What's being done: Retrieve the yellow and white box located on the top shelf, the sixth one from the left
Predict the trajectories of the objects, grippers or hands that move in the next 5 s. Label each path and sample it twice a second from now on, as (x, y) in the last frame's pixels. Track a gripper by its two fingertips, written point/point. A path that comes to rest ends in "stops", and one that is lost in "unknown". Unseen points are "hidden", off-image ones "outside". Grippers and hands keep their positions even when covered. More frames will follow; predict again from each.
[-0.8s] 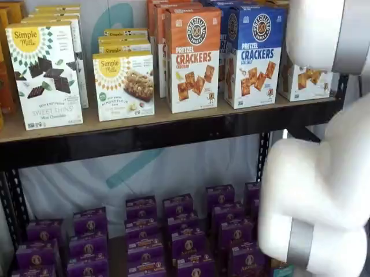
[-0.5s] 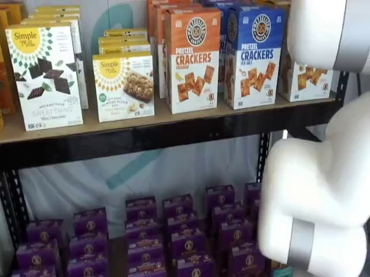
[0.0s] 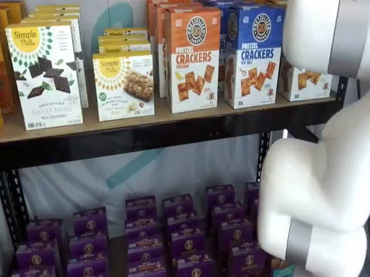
robot gripper: (303, 57)/(364, 54) (297, 65)/(360, 61) (299, 57)/(360, 54) (301, 49)/(359, 46) (300, 43)/(356, 40) (298, 40)/(353, 37) (297, 37)/(351, 35) (296, 36)/(349, 33) (294, 34)/(347, 32) (294, 33)/(347, 31) (296, 33)/(345, 30)

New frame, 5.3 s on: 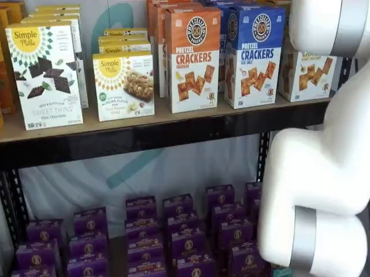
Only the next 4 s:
yellow and white pretzel cracker box: (310, 54) (311, 54) (311, 54) (311, 54) (312, 54) (314, 53) (316, 55) (319, 66) (322, 77)
robot gripper: (297, 32)/(343, 30) (298, 32)/(343, 30) (298, 32)/(343, 30) (298, 32)/(343, 30) (299, 32)/(344, 30) (301, 32)/(346, 30) (303, 34)/(349, 31) (306, 44)/(355, 41) (308, 54)/(360, 51)

